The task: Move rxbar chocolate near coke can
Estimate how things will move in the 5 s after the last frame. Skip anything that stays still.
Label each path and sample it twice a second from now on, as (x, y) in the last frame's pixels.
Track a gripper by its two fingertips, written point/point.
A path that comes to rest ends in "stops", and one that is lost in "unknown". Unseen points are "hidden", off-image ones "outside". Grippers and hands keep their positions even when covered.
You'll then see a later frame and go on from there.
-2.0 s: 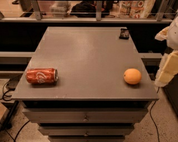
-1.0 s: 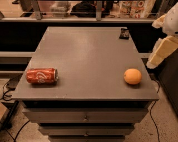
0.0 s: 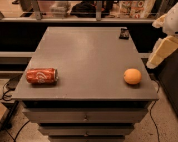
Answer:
robot gripper: (149, 66)/(153, 25) (138, 51)/(148, 18) (128, 33)/(143, 14) (126, 30)/(139, 18) (125, 29)/(138, 19) (122, 32)/(134, 23) (118, 35)/(129, 27) (116, 38)/(126, 30) (114, 39)/(125, 32) (115, 38)/(124, 32) (117, 37)/(124, 32)

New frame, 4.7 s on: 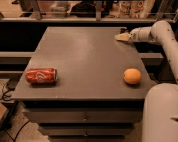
robot gripper: (115, 37)/(124, 32) (117, 37)/(124, 32) (119, 36)/(124, 32) (121, 35)/(124, 32) (121, 35)/(124, 32) (121, 35)/(124, 32) (121, 35)/(124, 32) (120, 35)/(124, 32) (117, 36)/(125, 32) (112, 38)/(126, 31) (112, 37)/(126, 30)

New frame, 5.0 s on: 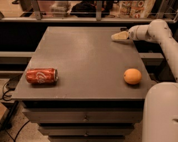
black rxbar chocolate bar: (124, 33) (123, 33) (123, 33) (117, 33) (113, 32) (111, 26) (108, 21) (105, 19) (99, 26) (90, 35) (82, 46)
robot gripper: (112, 37)/(126, 30) (112, 37)/(125, 30) (112, 37)/(124, 31) (114, 36)/(119, 32) (112, 34)/(116, 30) (110, 29)/(113, 24) (107, 23)/(111, 19) (104, 22)/(108, 17) (98, 29)/(102, 22) (90, 38)/(93, 30) (83, 50)/(85, 40)

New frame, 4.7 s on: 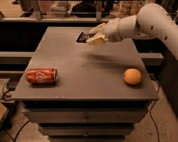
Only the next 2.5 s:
black rxbar chocolate bar: (87, 38) (80, 51) (74, 64) (70, 72) stops
robot gripper: (87, 42)/(90, 32) (81, 54)/(83, 45) (75, 67)/(76, 57) (72, 78)/(73, 63) (74, 84)/(75, 58) (76, 88)/(77, 54)

